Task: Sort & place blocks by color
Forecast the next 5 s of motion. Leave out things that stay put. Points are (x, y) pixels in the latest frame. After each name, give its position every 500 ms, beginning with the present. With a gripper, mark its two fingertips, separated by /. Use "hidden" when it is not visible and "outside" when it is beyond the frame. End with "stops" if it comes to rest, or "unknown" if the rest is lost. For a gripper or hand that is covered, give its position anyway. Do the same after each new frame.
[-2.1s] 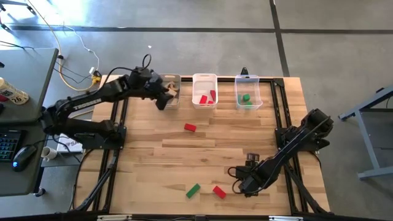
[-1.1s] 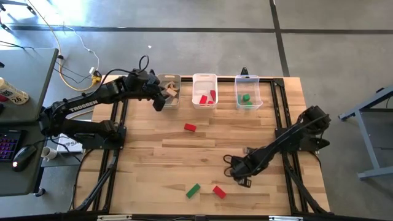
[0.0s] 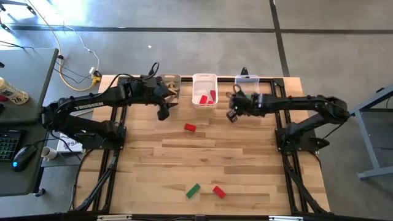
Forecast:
red rectangular block: (190, 128) (190, 128) (190, 128) (190, 127) (190, 126) (190, 126) (191, 126) (193, 121) (197, 107) (199, 88) (198, 87)
robot's left gripper: (175, 95)/(177, 104) (187, 102)/(187, 110) (190, 115)/(189, 124) (190, 125)/(188, 133) (190, 123)/(188, 131) (189, 121)/(188, 129) (189, 122)/(188, 128) (189, 126)/(189, 129) (196, 107)/(197, 111) (197, 88)/(199, 91) (195, 87)/(197, 89)
robot's right gripper: (236, 107)/(237, 106) (242, 93)/(244, 92) (243, 92)/(245, 92) (243, 92)/(245, 92) (242, 93)/(244, 93) (242, 94)/(244, 93) (240, 94)/(245, 93) (236, 98)/(241, 97) (230, 102)/(234, 100) (226, 112)/(230, 110) (225, 113)/(229, 111)

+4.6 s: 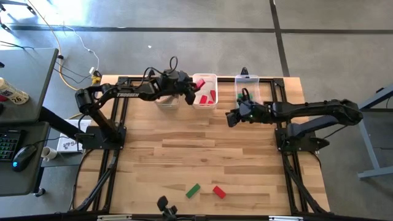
red rectangular block: (199, 84) (198, 87) (197, 95) (197, 100) stops
robot's left gripper: (197, 85)/(199, 88) (195, 88)/(197, 91) (195, 89)/(198, 93) (193, 93)/(196, 98) (183, 108)/(186, 114) (175, 122)/(178, 129) (161, 129)/(164, 136) (155, 128)/(158, 136) stops
robot's right gripper: (226, 113)/(230, 111) (225, 113)/(229, 111) (225, 113)/(229, 111) (225, 114)/(229, 112) (223, 118)/(227, 115) (215, 122)/(217, 118) (207, 138)/(208, 133) (204, 160)/(206, 154) (215, 180)/(219, 175) (218, 188)/(222, 183) (216, 194)/(222, 187)

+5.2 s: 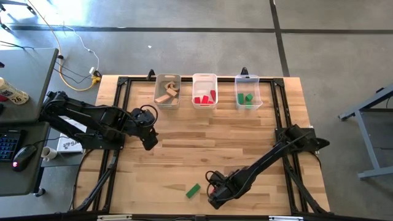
robot's left gripper: (154, 126)/(158, 134) (154, 126)/(158, 133) (154, 124)/(158, 131) (155, 125)/(160, 133) (156, 129)/(160, 136) (156, 136)/(159, 144) (156, 135)/(159, 143) (157, 129)/(161, 137) (158, 121)/(162, 129) (158, 114)/(163, 122) (158, 114)/(162, 122)
robot's right gripper: (215, 196)/(221, 189) (219, 192)/(224, 187) (223, 187)/(227, 184) (227, 182)/(230, 179) (224, 180)/(227, 177) (213, 163)/(216, 160) (204, 135)/(206, 131) (204, 108)/(206, 105) (200, 93)/(202, 91) (201, 95)/(204, 93) (201, 96)/(206, 92)

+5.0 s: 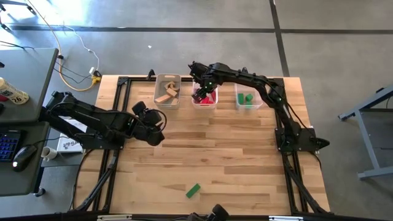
robot's left gripper: (158, 114)/(162, 122) (158, 117)/(162, 125) (156, 125)/(161, 132) (154, 137)/(158, 145) (150, 147)/(154, 155) stops
robot's right gripper: (201, 96)/(206, 92) (198, 100)/(203, 95) (193, 125)/(197, 119) (194, 155)/(198, 148) (196, 180)/(198, 172) (195, 192)/(193, 183) (195, 189)/(191, 179) (196, 193)/(191, 184) (197, 195)/(192, 187) stops

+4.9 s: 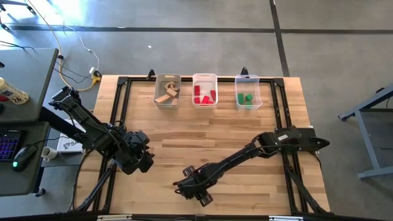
robot's left gripper: (150, 148)/(154, 155) (150, 147)/(154, 155) (151, 145)/(155, 153) (152, 133)/(157, 141) (154, 117)/(160, 125) (153, 108)/(158, 115) (153, 101)/(159, 108) (157, 98)/(163, 105) (174, 101)/(179, 108) (181, 101)/(185, 108) (175, 98)/(179, 105)
robot's right gripper: (196, 194)/(191, 187) (193, 190)/(192, 187) (202, 177)/(203, 174) (214, 158)/(214, 155) (213, 136)/(214, 133) (224, 116)/(224, 113) (247, 102)/(250, 101) (246, 94)/(248, 93) (246, 92)/(249, 92) (245, 93)/(249, 92) (242, 92)/(249, 90)

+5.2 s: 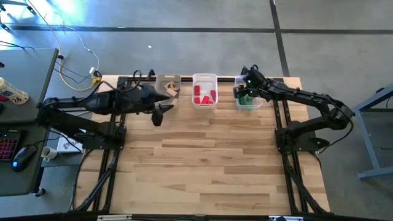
robot's left gripper: (170, 98)/(174, 106) (166, 110)/(169, 117) (158, 118)/(159, 122) (156, 125)/(156, 125) (151, 124)/(151, 124) (154, 132)/(154, 132) stops
robot's right gripper: (239, 89)/(246, 88) (225, 86)/(231, 83) (215, 87)/(221, 83) (213, 97)/(218, 92) (212, 99)/(217, 95) (211, 99)/(217, 94) (219, 96)/(225, 90) (240, 100)/(245, 95) (245, 111)/(248, 106) (242, 123)/(243, 117) (242, 121)/(244, 116)

